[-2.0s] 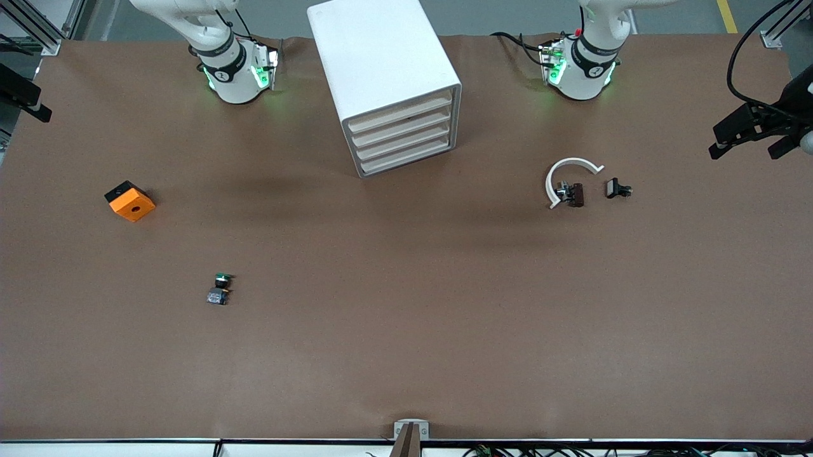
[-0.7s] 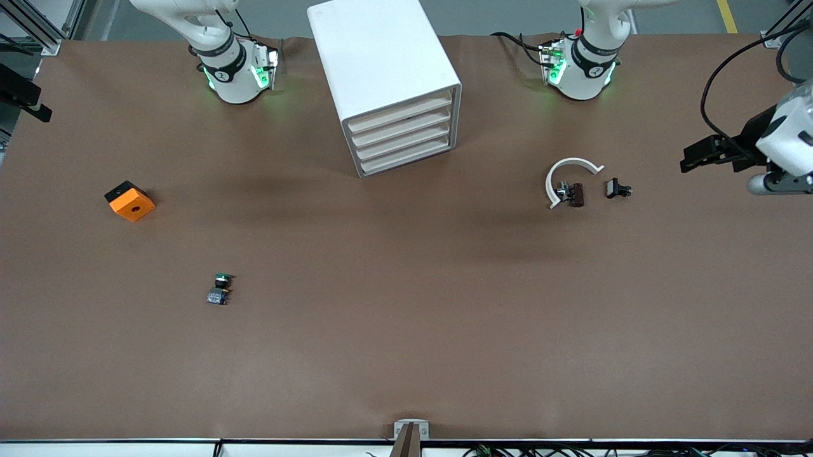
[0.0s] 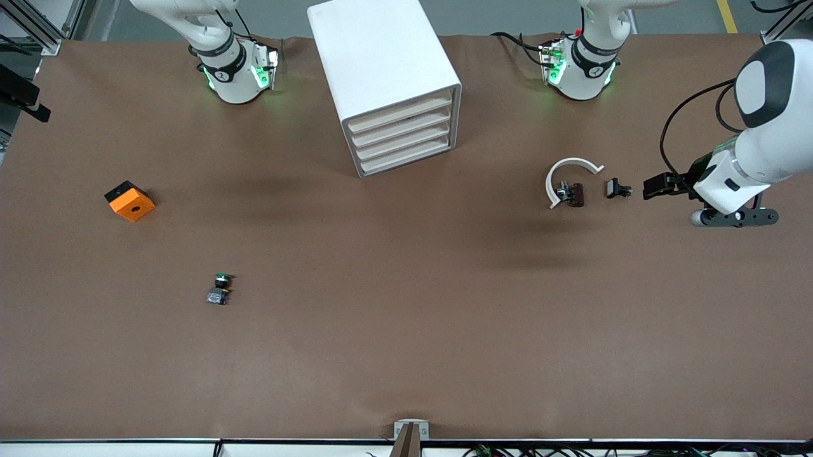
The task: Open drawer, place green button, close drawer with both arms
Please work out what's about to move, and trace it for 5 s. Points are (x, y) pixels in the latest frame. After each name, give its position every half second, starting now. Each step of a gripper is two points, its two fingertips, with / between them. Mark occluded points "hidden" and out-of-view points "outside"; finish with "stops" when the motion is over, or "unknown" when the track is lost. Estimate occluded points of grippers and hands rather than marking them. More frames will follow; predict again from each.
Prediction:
robot's left gripper: (646, 196)/(688, 196) (618, 214)/(657, 212) (572, 229)/(608, 221) (534, 235)/(566, 216) (507, 240)/(531, 211) (482, 241)/(495, 206) (464, 218)/(471, 185) (452, 186)/(456, 158) (448, 171)/(450, 151) (443, 157)/(444, 148) (441, 150)/(442, 141)
robot's right gripper: outside/(46, 117) outside/(44, 126) (5, 140)/(58, 142) (19, 154)/(69, 155) (36, 179)/(84, 180) (35, 185)/(81, 192) (89, 226)/(130, 235) (135, 249)/(169, 260) (178, 269)/(210, 280) (195, 279)/(226, 288) (200, 289)/(231, 298)

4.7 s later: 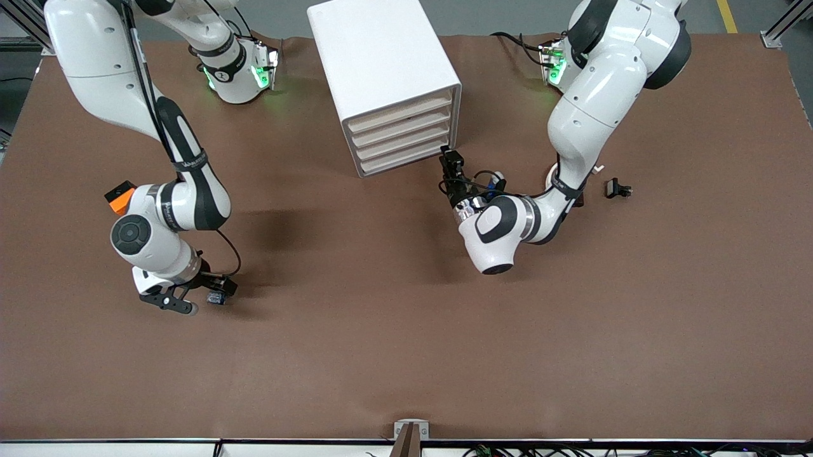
green push button: (220, 289) (220, 289) (220, 289) (220, 289) (220, 288) (225, 280) (253, 269) (307, 250) (356, 217) (387, 187) (402, 174)
white drawer: (390, 102) (390, 102) (390, 102) (390, 102) (390, 102) (391, 104) (394, 112) (397, 121) (400, 129) stops
robot's left gripper: (442, 156)/(443, 146) (440, 146)/(442, 137) (438, 137)/(439, 128) (435, 130)/(435, 122) (433, 124)/(433, 121) (435, 126)/(435, 124) (439, 135)/(439, 133) (445, 147)/(445, 144) (451, 156)/(452, 153) (454, 162)/(455, 154) (454, 175)/(457, 155)
robot's right gripper: (198, 283)/(229, 292) (200, 293)/(230, 302) (200, 293)/(231, 302) (204, 294)/(228, 301) (211, 294)/(224, 298) (214, 284)/(227, 289) (241, 273)/(253, 282) (295, 257)/(305, 267) (349, 215)/(359, 227) (387, 179)/(395, 191) (411, 160)/(419, 171)

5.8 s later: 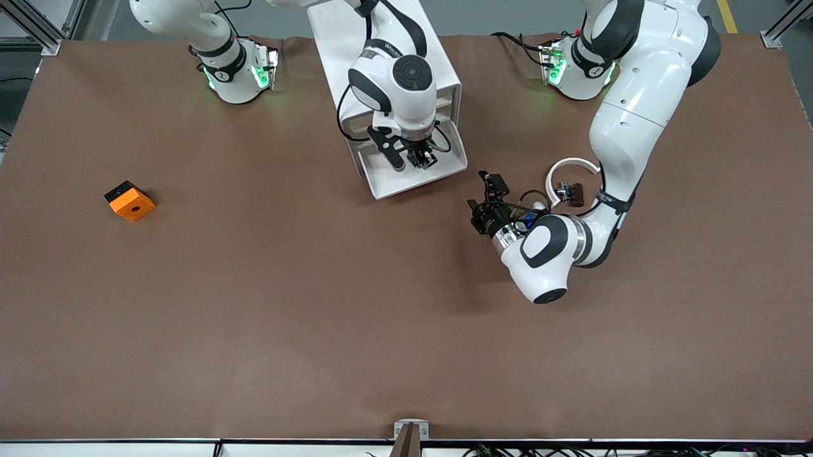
robot's left gripper: (471, 199)/(481, 172) (477, 224)/(496, 196) (481, 265)/(504, 240) (477, 293)/(503, 271) (484, 297)/(513, 277) (482, 296)/(510, 278) (468, 288)/(498, 271) (453, 275)/(484, 260) (440, 246)/(473, 233) (416, 220)/(448, 208) (407, 202)/(439, 192)
robot's right gripper: (412, 154)/(420, 164) (418, 154)/(427, 164) (420, 153)/(429, 163) (419, 153)/(428, 162) (419, 151)/(431, 164) (417, 154)/(439, 175) (409, 157)/(434, 180) (375, 167)/(405, 190) (282, 180)/(319, 202) (150, 196)/(192, 211) (24, 189)/(72, 196)

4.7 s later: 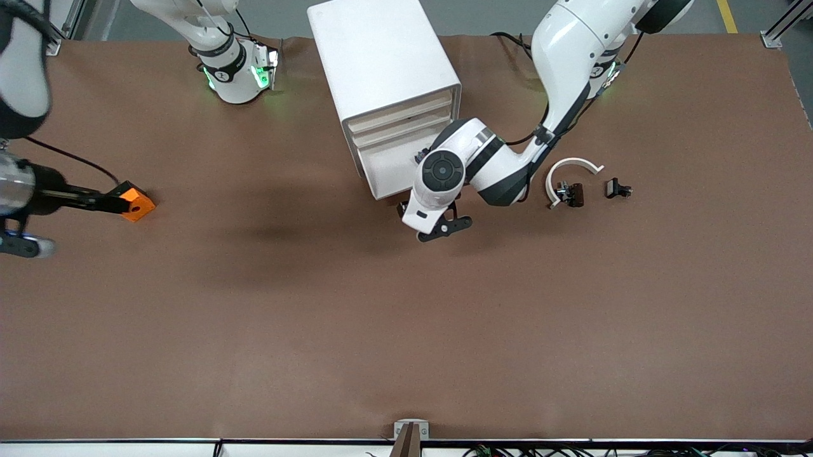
white drawer: (403, 137) (401, 132) (398, 124) (394, 114) (391, 105) stops
robot's left gripper: (411, 212)/(442, 201) (405, 195)/(436, 187) (401, 182)/(432, 174) (398, 173)/(429, 164) (393, 165)/(423, 155) (390, 163)/(418, 150) (390, 162)/(417, 146) (391, 164)/(418, 148) (404, 204)/(432, 186) (462, 229)/(494, 211) (556, 217)/(596, 203)
robot's right gripper: (84, 196)/(129, 206) (6, 187)/(54, 192) (2, 191)/(51, 195) outside/(39, 191) outside/(27, 162) outside/(31, 151) outside/(43, 134) outside/(48, 124) outside/(46, 112) outside/(31, 116) outside/(47, 118)

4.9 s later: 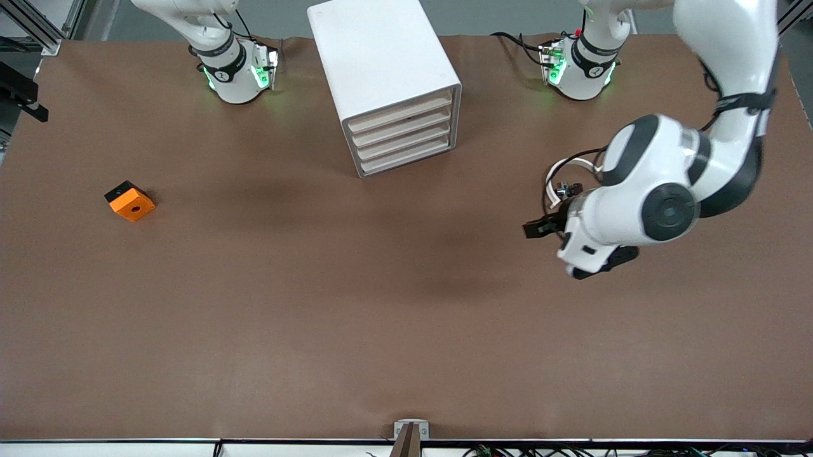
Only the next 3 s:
robot's left gripper: (532, 225)/(570, 211) (601, 191)/(646, 181) (661, 160)/(710, 155) (693, 141)/(740, 135) (707, 149)/(760, 146) (705, 153)/(759, 150) (703, 145)/(757, 142)

